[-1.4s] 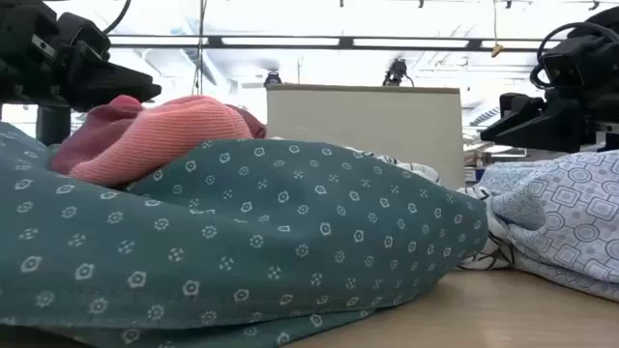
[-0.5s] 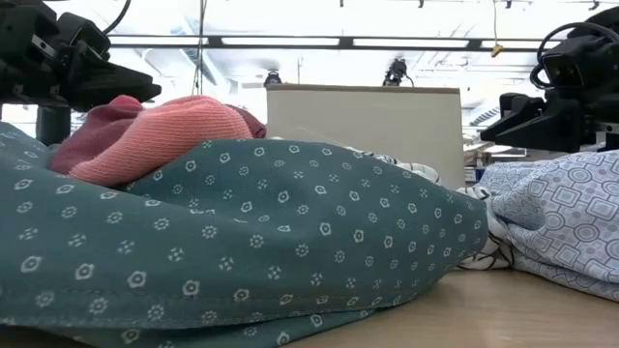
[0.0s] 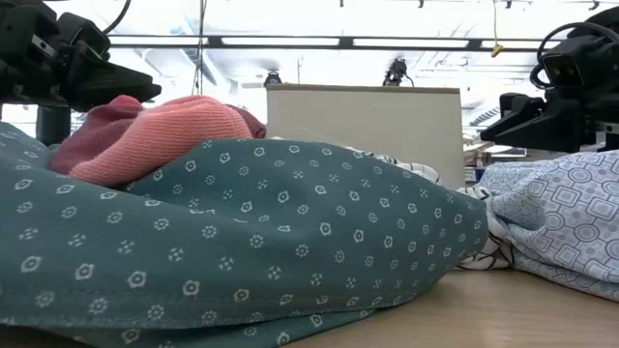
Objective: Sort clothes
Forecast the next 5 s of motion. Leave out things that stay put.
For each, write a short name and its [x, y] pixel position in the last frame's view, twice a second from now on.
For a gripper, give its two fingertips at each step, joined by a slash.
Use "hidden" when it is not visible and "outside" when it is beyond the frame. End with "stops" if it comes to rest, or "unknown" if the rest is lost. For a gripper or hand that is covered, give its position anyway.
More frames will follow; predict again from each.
robot's right gripper: [493, 144]/[480, 140] [493, 144]/[480, 140] [493, 144]/[480, 140] [493, 144]/[480, 140] [493, 144]/[480, 140] [493, 144]/[480, 140] [493, 143]/[480, 139] [489, 121]/[481, 135] [486, 113]/[478, 128] [489, 81]/[480, 96] [514, 48]/[507, 63]

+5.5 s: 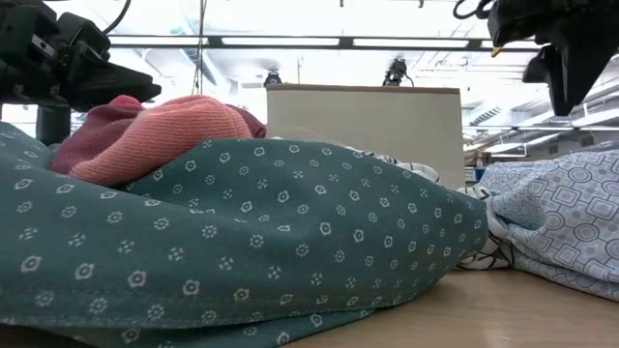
light blue patterned garment: [565, 222] [565, 222] [567, 221] [563, 206] [527, 142] [421, 78] [349, 47] [345, 59] [353, 85] [360, 106] hidden
robot's right gripper: [574, 105]/[562, 116] [616, 146]/[593, 155] outside [617, 111]/[616, 111] outside outside outside outside [334, 35]/[334, 35] [345, 72]/[346, 72] [328, 121]/[334, 126]

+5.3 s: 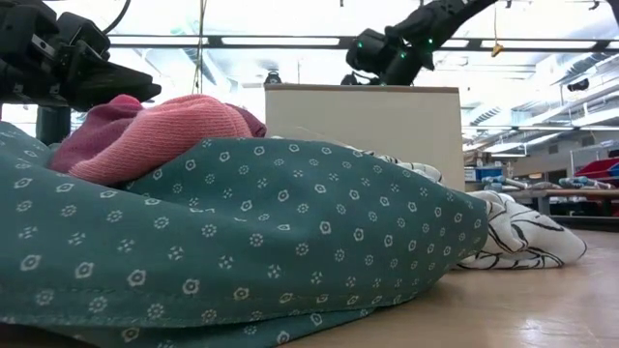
pink and maroon socks: [155, 138] [155, 138] [155, 138] [155, 138] [155, 138] [155, 138] [155, 138] [157, 137] [193, 112] [280, 51] [332, 15]
robot's left gripper: [159, 90]/[150, 81] [159, 90]/[150, 81] [159, 90]/[150, 81] [160, 84]/[152, 75] [168, 55]/[164, 44] [204, 57]/[201, 48] [203, 51]/[199, 37] [160, 120]/[158, 107] [155, 120]/[155, 120] outside outside
robot's right gripper: [346, 154]/[355, 159] [358, 103]/[366, 111] [404, 28]/[408, 41] [470, 8]/[468, 32] [458, 77]/[452, 102] [480, 88]/[470, 114] [488, 85]/[474, 111] [496, 74]/[478, 101] [491, 77]/[475, 103] [487, 79]/[472, 104] [484, 82]/[469, 105]

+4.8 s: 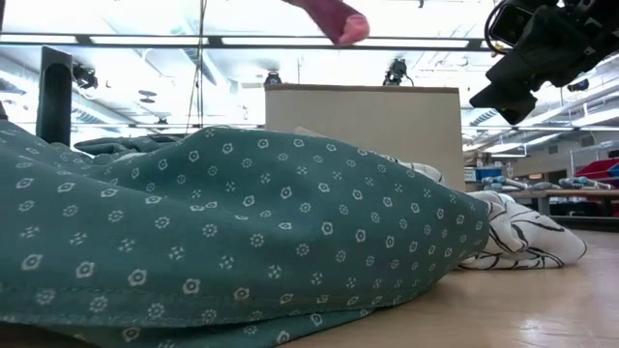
blue denim garment: hidden hidden hidden hidden hidden hidden hidden [178, 124] [224, 70] [269, 60] [311, 64]
robot's left gripper: outside [323, 26]/[325, 24] [305, 30]/[311, 23] [224, 34]/[230, 32] [166, 93]/[176, 91] [168, 153]/[179, 153] [190, 195]/[192, 195] [206, 92]/[206, 92] outside outside outside
robot's right gripper: [488, 80]/[472, 104] [481, 86]/[467, 107] [484, 91]/[470, 112] [485, 92]/[471, 113] [486, 95]/[472, 115] [480, 97]/[468, 115] [479, 96]/[467, 115] [479, 106]/[469, 123] [476, 112]/[468, 128] stops

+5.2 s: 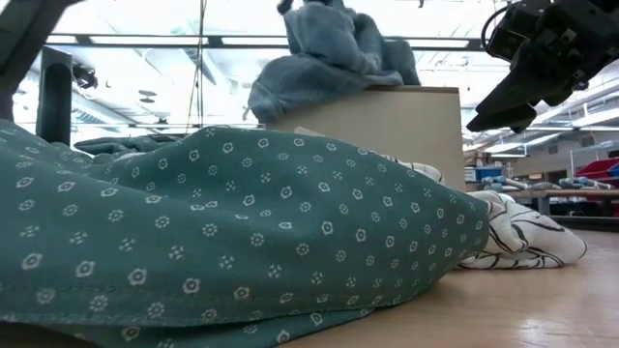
blue denim garment: [328, 66] [320, 88] [318, 93] [318, 95] [318, 95] [314, 96] [309, 99] [307, 101] hidden hidden hidden
robot's left gripper: [346, 20]/[346, 20] [367, 137]/[367, 137] [364, 193]/[371, 190] [360, 140]/[367, 136] [336, 100]/[341, 95] [334, 167]/[340, 164] [325, 198]/[330, 196] [345, 129]/[350, 126] [339, 109]/[344, 105] [328, 189]/[334, 187] [337, 196]/[342, 195]

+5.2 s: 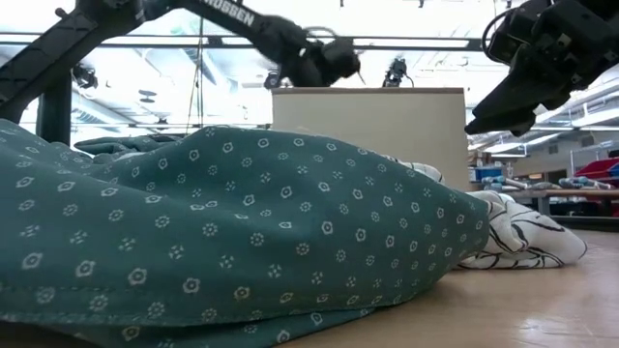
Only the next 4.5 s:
black garment: hidden hidden hidden hidden hidden hidden hidden [433, 172] [390, 108] [387, 61]
robot's left gripper: [355, 162]/[361, 160] [381, 52]/[385, 48] outside outside outside [213, 57]/[211, 50] [198, 90]/[196, 85] [195, 107]/[194, 99] stops
robot's right gripper: [474, 117]/[466, 133] [481, 116]/[471, 133] [477, 137]/[465, 152] [468, 135]/[453, 149] [472, 135]/[456, 149] [447, 176]/[436, 179] [448, 198]/[448, 198] [438, 126]/[438, 126] [398, 15]/[398, 15] outside

